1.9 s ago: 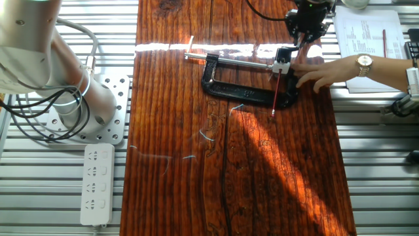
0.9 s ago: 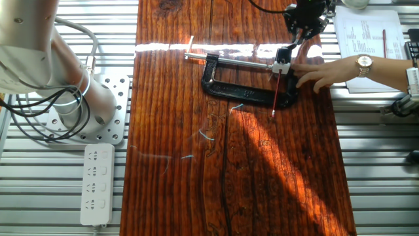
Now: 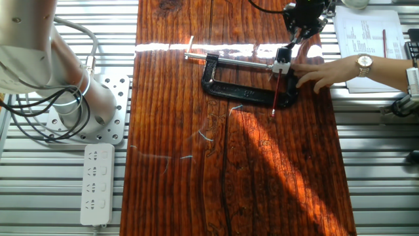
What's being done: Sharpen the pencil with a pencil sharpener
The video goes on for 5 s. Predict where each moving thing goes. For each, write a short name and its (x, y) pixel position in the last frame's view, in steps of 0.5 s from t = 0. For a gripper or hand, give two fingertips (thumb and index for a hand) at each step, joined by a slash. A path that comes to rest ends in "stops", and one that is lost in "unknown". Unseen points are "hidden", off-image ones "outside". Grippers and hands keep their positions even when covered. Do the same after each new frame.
gripper: (293, 42)/(295, 43) (293, 42)/(295, 43) (293, 42)/(295, 43) (292, 42)/(295, 43) (293, 42)/(295, 43) (293, 42)/(295, 43) (293, 42)/(295, 43) (292, 41)/(294, 42) (288, 39)/(291, 40) (281, 39)/(283, 40) (277, 40)/(280, 41)

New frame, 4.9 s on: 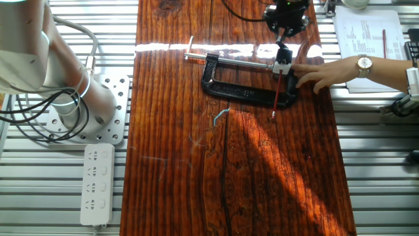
gripper: (278, 41)/(280, 42) (276, 42)/(278, 43) (274, 44)/(276, 45) (273, 46)/(275, 47) (272, 47)/(274, 48) (273, 50)/(275, 51) (277, 52)/(279, 53) (279, 53)/(282, 54) (282, 54)/(284, 55) (286, 55)/(289, 56) (291, 55)/(293, 56)

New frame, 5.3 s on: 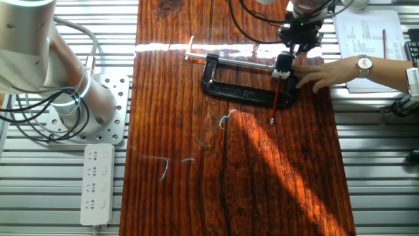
human hand with wristwatch: (315, 92)/(296, 87) (315, 92)/(296, 87) (314, 92)/(296, 87) (314, 92)/(296, 87) (314, 92)/(296, 87) (314, 92)/(296, 87) (314, 92)/(296, 87) (314, 92)/(296, 87) (317, 87)/(300, 81) (340, 66)/(326, 58) (369, 45)/(356, 37)
gripper: (294, 55)/(296, 56) (296, 54)/(298, 55) (297, 51)/(300, 52) (297, 48)/(300, 48) (292, 41)/(295, 42) (284, 40)/(286, 41) (283, 41)/(285, 42) (280, 40)/(286, 43) (279, 37)/(291, 41) (284, 33)/(293, 37) (299, 37)/(300, 37)

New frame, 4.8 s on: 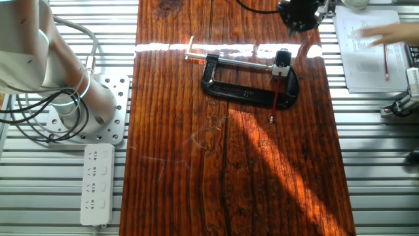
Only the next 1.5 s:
gripper: (288, 35)/(292, 37) (305, 37)/(305, 37) (311, 41)/(311, 41) (316, 52)/(316, 52)

